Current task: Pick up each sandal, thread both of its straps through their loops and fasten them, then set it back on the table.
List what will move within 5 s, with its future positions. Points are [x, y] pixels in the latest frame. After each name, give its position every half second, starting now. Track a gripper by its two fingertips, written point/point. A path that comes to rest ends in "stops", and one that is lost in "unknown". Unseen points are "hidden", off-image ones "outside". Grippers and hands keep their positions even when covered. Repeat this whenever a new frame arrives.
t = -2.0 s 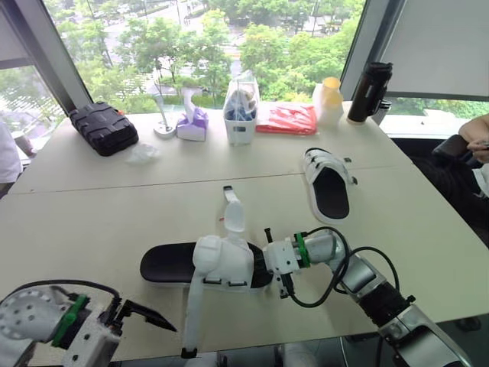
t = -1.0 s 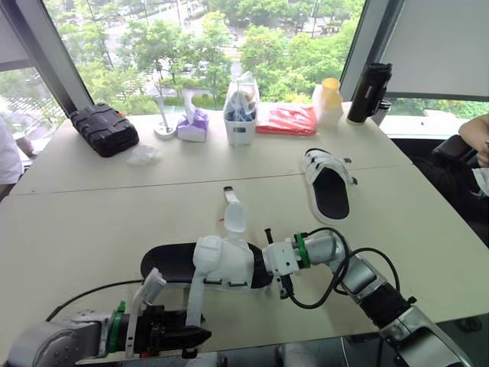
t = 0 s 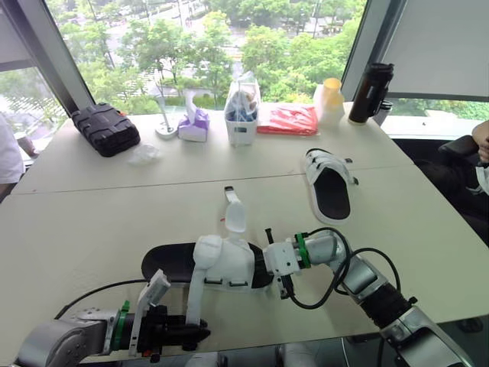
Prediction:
left gripper: [207, 324]/[211, 333] [208, 309]/[213, 317] [209, 300]/[212, 305] [212, 259]/[215, 261] [224, 235]/[226, 236] [229, 235]/[232, 236] [232, 238]/[235, 239] [231, 234]/[233, 236] [229, 241]/[231, 242] [229, 245]/[232, 248] [229, 246]/[232, 249]

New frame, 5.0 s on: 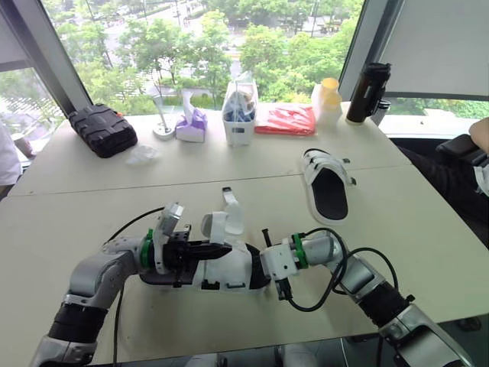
left gripper: [229, 246]/[232, 249] [226, 260]/[228, 271] [222, 274]/[223, 294] [194, 264]/[198, 297] [195, 289]/[199, 325] [211, 292]/[217, 325] [215, 321]/[217, 331] [216, 318]/[217, 323] [219, 300]/[220, 304] [223, 265]/[224, 269] [219, 245]/[220, 248]

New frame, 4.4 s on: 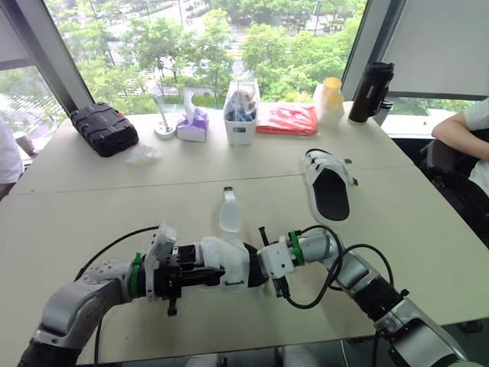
left gripper: [224, 269]/[225, 273] [219, 249]/[221, 252] [215, 229]/[218, 232] [211, 210]/[214, 213] [211, 198]/[212, 201] [215, 194]/[216, 197] [219, 204]/[220, 207] [216, 219]/[219, 228] [212, 215]/[219, 226] [209, 198]/[219, 205] [220, 198]/[228, 202]

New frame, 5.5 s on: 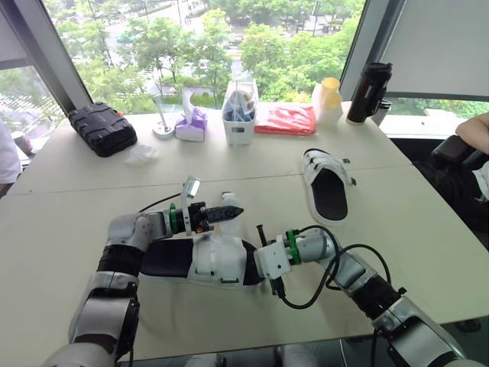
left gripper: [241, 209]/[244, 211] [248, 178]/[251, 180] [242, 172]/[244, 173] [247, 208]/[250, 211] [233, 259]/[240, 270] [238, 265]/[222, 307] [204, 282]/[194, 335] [221, 285]/[228, 322] [228, 274]/[235, 294] [229, 259]/[232, 265] [239, 239]/[241, 240]

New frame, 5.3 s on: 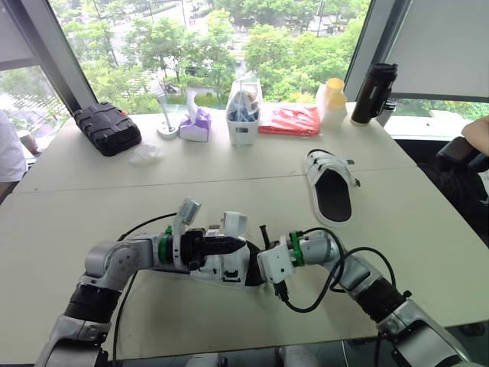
left gripper: [244, 242]/[246, 244] [247, 247]/[249, 249] [246, 250]/[248, 252] [245, 252]/[248, 254] [245, 246]/[248, 249] [245, 248]/[247, 250] [244, 248]/[247, 251] [245, 248]/[247, 251] [244, 252]/[246, 255] [242, 256]/[245, 259] [237, 262]/[239, 281]

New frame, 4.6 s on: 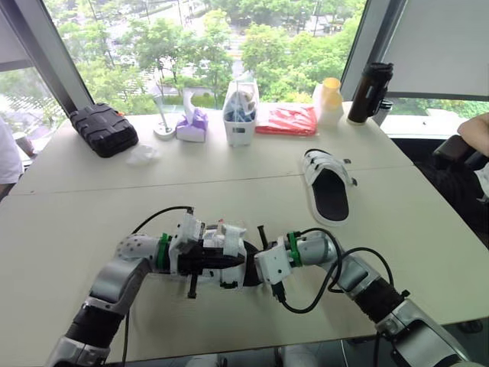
left gripper: [242, 257]/[244, 260] [236, 263]/[237, 286] [230, 269]/[230, 313] [230, 275]/[230, 317] [233, 281]/[235, 307] [237, 287]/[240, 296] [234, 286]/[237, 289] [227, 281]/[229, 285] [221, 276]/[222, 280] [228, 256]/[228, 259] [235, 239]/[239, 244]

